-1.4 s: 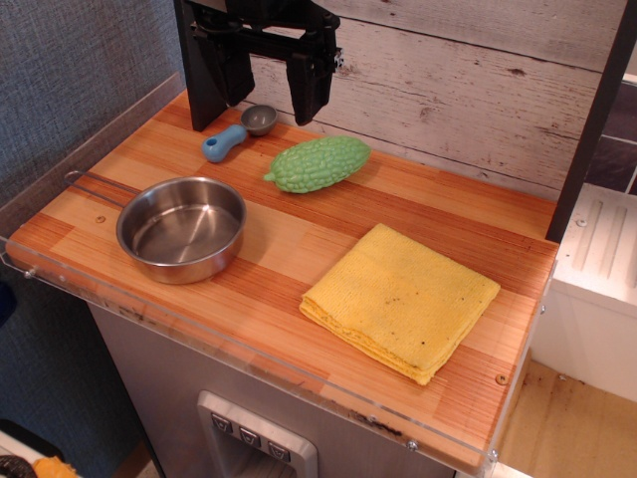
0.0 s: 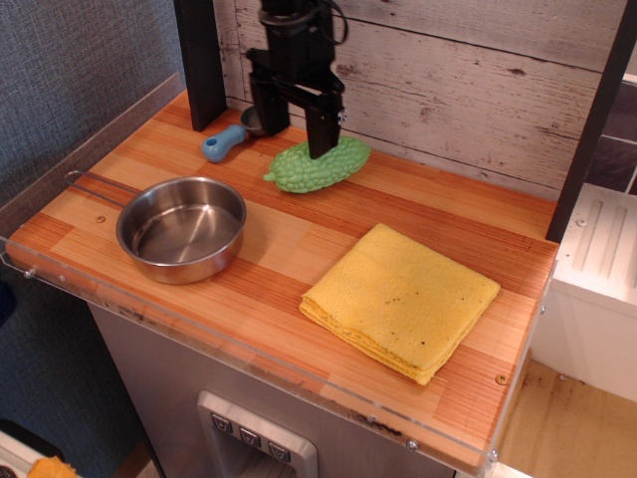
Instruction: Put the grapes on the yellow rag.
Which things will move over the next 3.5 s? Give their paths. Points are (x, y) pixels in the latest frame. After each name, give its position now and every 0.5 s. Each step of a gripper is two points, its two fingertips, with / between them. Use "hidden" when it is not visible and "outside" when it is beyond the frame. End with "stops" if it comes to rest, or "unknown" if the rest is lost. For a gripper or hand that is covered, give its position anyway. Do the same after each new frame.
green bumpy toy gourd: (317, 164) (317, 160) (317, 156) (374, 187) (388, 260) (383, 285) stops
black robot gripper: (272, 134)/(317, 157) (280, 142)/(325, 166) (289, 149)/(333, 174) (343, 193)/(402, 216) (354, 267)/(420, 297) (344, 284)/(412, 313) (308, 213)/(381, 234) (262, 157)/(333, 176)

